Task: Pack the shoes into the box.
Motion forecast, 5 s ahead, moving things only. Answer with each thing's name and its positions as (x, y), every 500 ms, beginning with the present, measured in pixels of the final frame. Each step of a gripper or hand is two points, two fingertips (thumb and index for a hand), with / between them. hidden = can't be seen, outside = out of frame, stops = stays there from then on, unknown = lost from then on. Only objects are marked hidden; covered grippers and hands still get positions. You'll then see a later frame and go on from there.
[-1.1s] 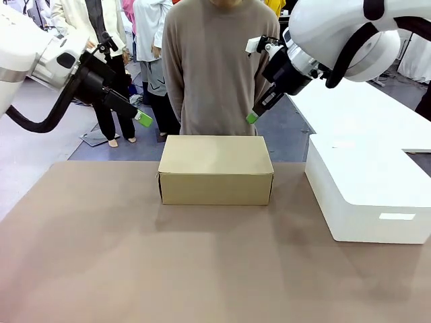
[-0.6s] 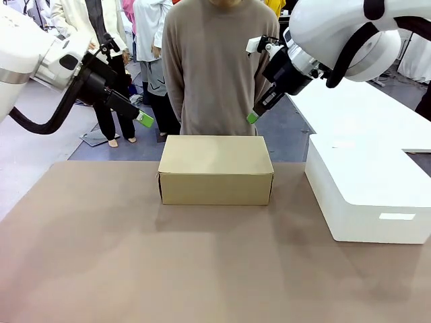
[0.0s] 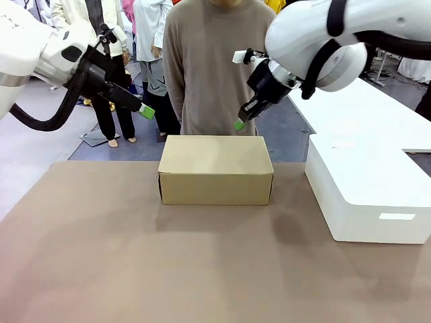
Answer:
hand on the left: outside outside outside outside outside outside outside outside outside (169, 125)/(170, 136) (159, 155)/(156, 173)
hand on the right: outside outside outside outside outside outside outside (272, 169)/(275, 177) (272, 153)/(274, 162) (279, 142)/(280, 156) (270, 151)/(275, 175)
robot's left gripper: (152, 114)/(138, 107) (143, 124)/(124, 114) stops
robot's right gripper: (236, 126)/(236, 126) (228, 131)/(227, 131) (221, 134)/(221, 134) (221, 142)/(220, 142) (220, 145)/(220, 145) (219, 131)/(219, 131) (224, 132)/(224, 132) (227, 131)/(227, 131) (253, 140)/(253, 140) (287, 151)/(281, 155) (310, 151)/(289, 163)

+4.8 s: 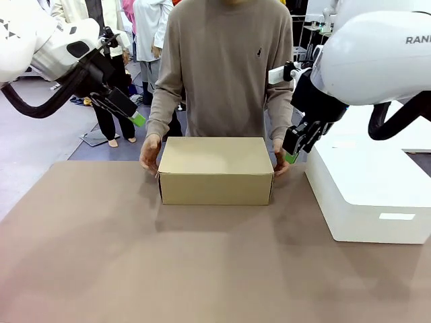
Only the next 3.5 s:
brown cardboard shoe box: (216, 170) (222, 156) (246, 98) hidden (354, 111) stops
hand on the left: (155, 162)/(154, 174) (169, 134)/(164, 160) (213, 79)/(214, 109) (318, 92)/(328, 104) (356, 118)/(364, 130) (294, 129)/(295, 136) (240, 141)/(238, 146) (209, 153)/(205, 159)
hand on the right: (277, 153)/(276, 174) (263, 150)/(273, 175) outside (325, 61)/(338, 68) outside outside (287, 123)/(292, 129) (279, 149)/(282, 153)
robot's right gripper: (304, 151)/(289, 160) (315, 151)/(288, 165) stops

